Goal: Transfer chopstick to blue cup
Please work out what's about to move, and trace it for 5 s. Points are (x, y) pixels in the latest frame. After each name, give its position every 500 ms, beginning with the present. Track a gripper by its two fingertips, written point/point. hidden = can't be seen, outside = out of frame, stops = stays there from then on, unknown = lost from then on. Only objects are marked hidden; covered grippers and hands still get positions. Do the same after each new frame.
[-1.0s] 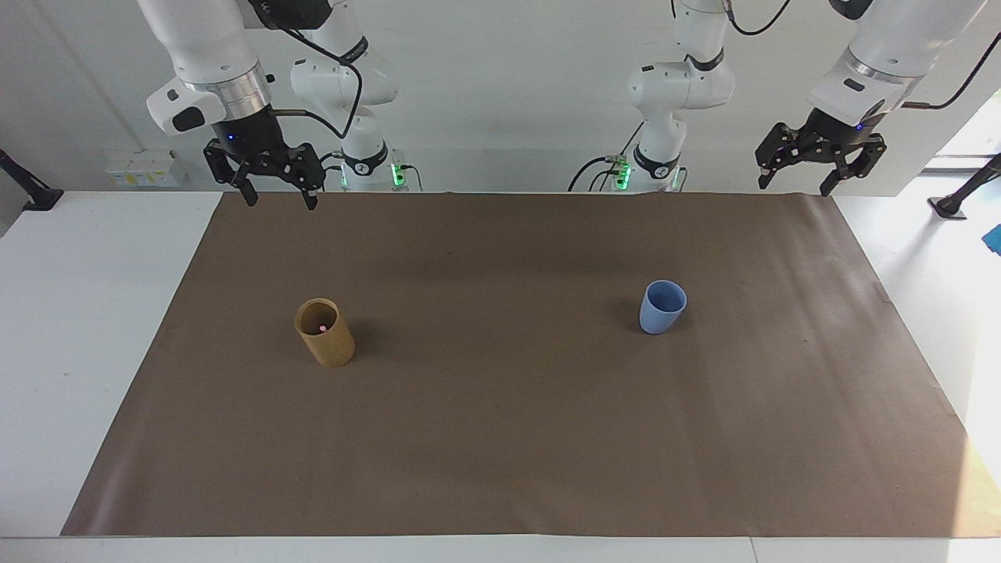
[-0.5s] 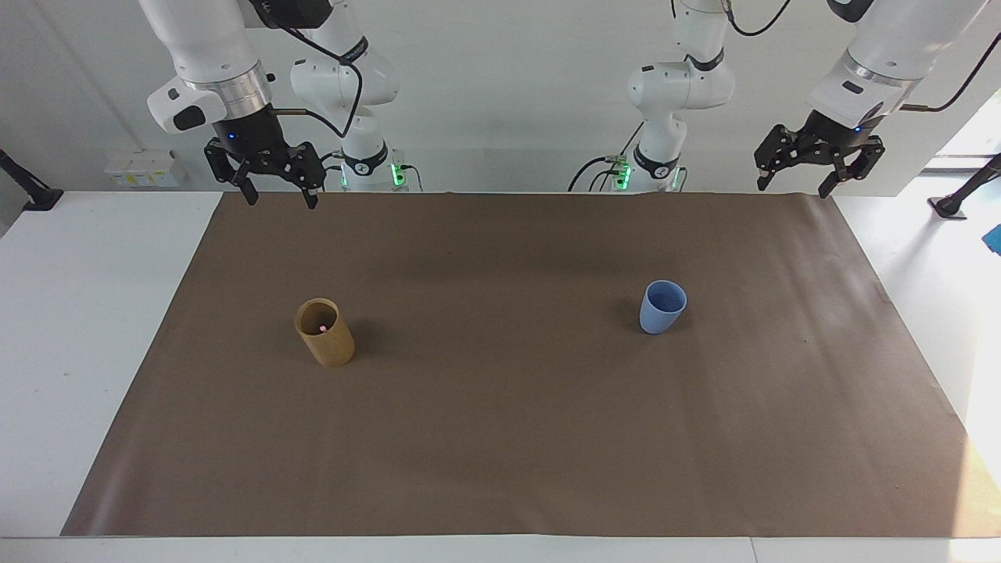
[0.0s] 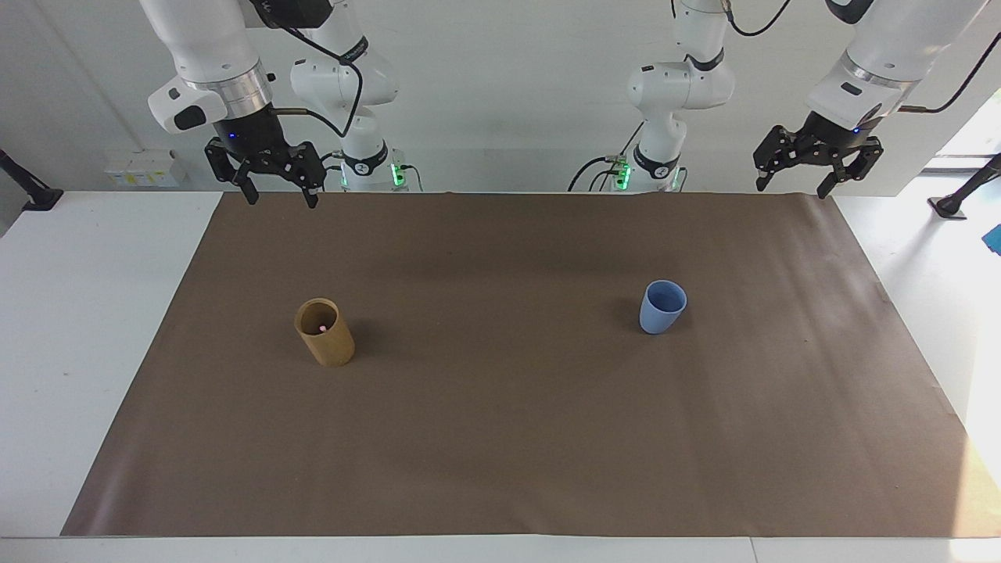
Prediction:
blue cup: (662, 306) (662, 306) (662, 306) (662, 306) (662, 306) (659, 306) (642, 303) (589, 305) (539, 312) (509, 322) (510, 327)
robot's left gripper: (765, 185)/(822, 191) (753, 203)/(807, 209) (713, 252)/(760, 254) (683, 289)/(725, 289) (663, 303)/(701, 303) (677, 308)/(680, 308) (675, 305)/(677, 305) (594, 300)/(596, 300) (543, 321)/(545, 321) (527, 323)/(529, 323) (528, 325)/(562, 323)
robot's right gripper: (258, 202)/(314, 205) (258, 202)/(314, 205) (252, 201)/(309, 205) (253, 202)/(310, 205) (253, 202)/(310, 205) (253, 202)/(309, 205) (251, 203)/(307, 206) (243, 216)/(299, 220) (254, 273)/(309, 277) (292, 328)/(343, 327) (319, 339)/(333, 338)

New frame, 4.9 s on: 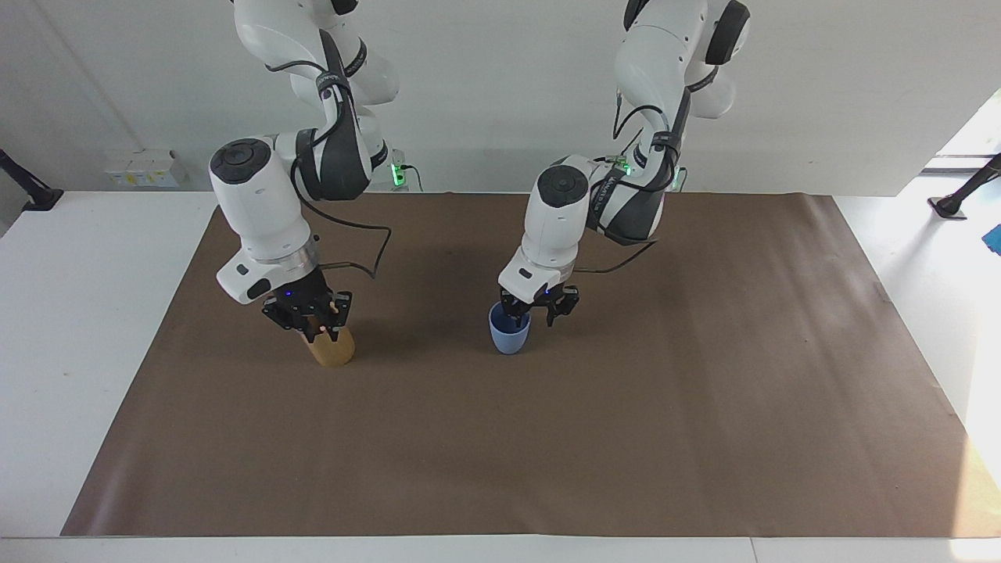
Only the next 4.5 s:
pink chopstick: hidden hidden (308, 277) (379, 271) (473, 270) (499, 288) (498, 309) (499, 327) stops
robot's left gripper: (522, 326)/(547, 325) (597, 306)/(645, 302) (707, 275)/(757, 278) (758, 259)/(809, 264) (777, 205)/(833, 211) (775, 184)/(831, 190) stops
robot's right gripper: (314, 339)/(337, 338) (319, 334)/(324, 334) (296, 280)/(302, 280) (362, 262)/(368, 261) (488, 261)/(493, 260) (496, 289)/(501, 287) (496, 301)/(503, 299) (464, 306)/(509, 296) (344, 279)/(397, 281) (275, 218)/(331, 223)

